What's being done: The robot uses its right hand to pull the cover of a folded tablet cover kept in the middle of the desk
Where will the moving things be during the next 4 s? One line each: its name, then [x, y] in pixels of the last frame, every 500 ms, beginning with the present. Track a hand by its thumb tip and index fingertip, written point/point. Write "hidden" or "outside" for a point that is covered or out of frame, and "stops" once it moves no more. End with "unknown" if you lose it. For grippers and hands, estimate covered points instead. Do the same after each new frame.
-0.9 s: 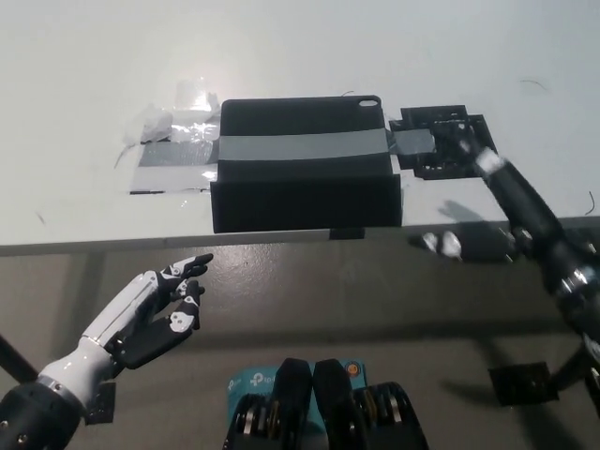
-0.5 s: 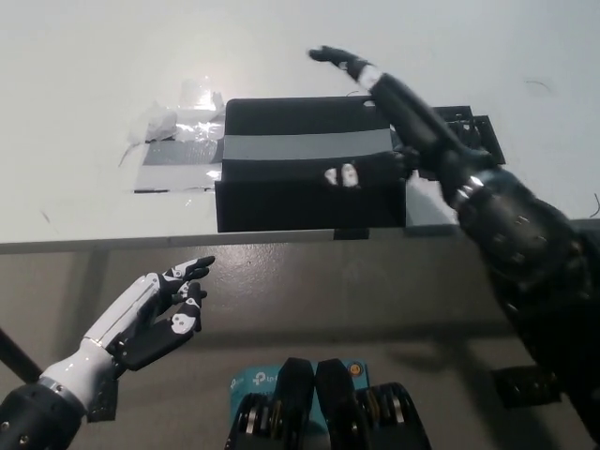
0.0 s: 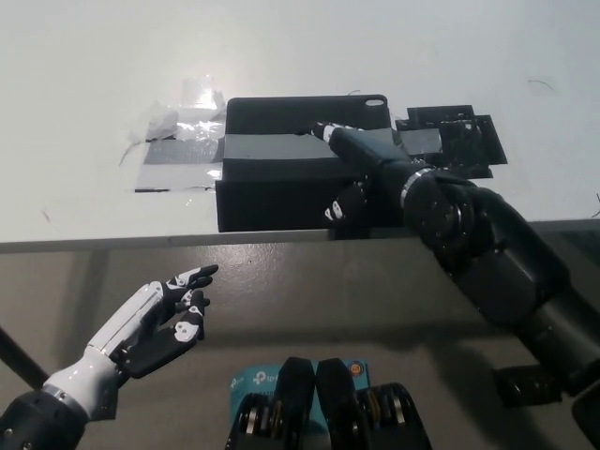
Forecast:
black tablet cover: [310, 165] [310, 165] [312, 165] [307, 192] [309, 201] [309, 198] stops
left robot hand: [199, 291]/[218, 267] [199, 290]/[219, 267] [199, 285]/[220, 262] [202, 270]/[220, 247] [202, 265]/[222, 242] [201, 277]/[223, 254] [201, 279]/[223, 256] [200, 284]/[222, 261] [200, 287]/[221, 264]
right robot hand: [324, 222]/[299, 132] [322, 250]/[283, 170] [328, 268]/[297, 186] [317, 289]/[303, 200] [320, 314]/[321, 234] [383, 337]/[401, 250] [481, 295]/[511, 223] stops

